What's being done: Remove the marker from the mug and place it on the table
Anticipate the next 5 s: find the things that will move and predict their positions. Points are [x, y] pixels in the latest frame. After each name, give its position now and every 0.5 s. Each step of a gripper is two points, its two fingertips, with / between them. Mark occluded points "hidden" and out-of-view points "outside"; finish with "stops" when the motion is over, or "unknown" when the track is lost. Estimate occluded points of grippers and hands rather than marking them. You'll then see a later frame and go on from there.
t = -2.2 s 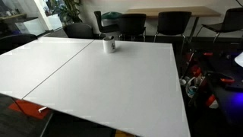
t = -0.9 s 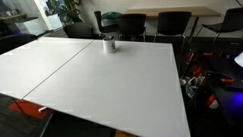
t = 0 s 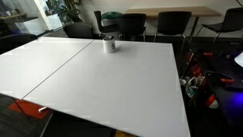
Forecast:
gripper: outside outside outside [132, 0]/[127, 4] outside/[127, 4] [130, 9]/[125, 14] [126, 18]/[120, 22] [123, 22]/[117, 26] [120, 26]/[114, 30] [118, 30]/[113, 34] [117, 33]/[111, 36]

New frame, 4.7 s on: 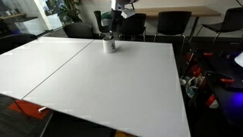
gray marker with black cap: [109, 44] [109, 44] [109, 44] [109, 44] [109, 44] [109, 44] [109, 43] [107, 38] [106, 31] [105, 27] [107, 31]
gripper: [118, 32]/[112, 35] [116, 34]/[111, 37] [114, 36]/[110, 39] [113, 37]/[109, 40] [112, 37]/[109, 39] [111, 38]/[109, 39] [111, 38]/[109, 39] [109, 32]/[107, 33] [108, 24]/[106, 24] [107, 17]/[106, 18] [108, 22]/[107, 23]

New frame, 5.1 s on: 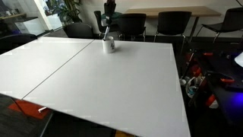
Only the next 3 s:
gray marker with black cap: [107, 32] [109, 41] [109, 48] [110, 54] [115, 68] [126, 80] [131, 87]
gripper: [109, 23]/[108, 23] [110, 31]/[109, 32] [111, 39]/[111, 40] [111, 45]/[112, 46] [110, 46]/[113, 48] [109, 43]/[115, 46] [109, 41]/[113, 44]

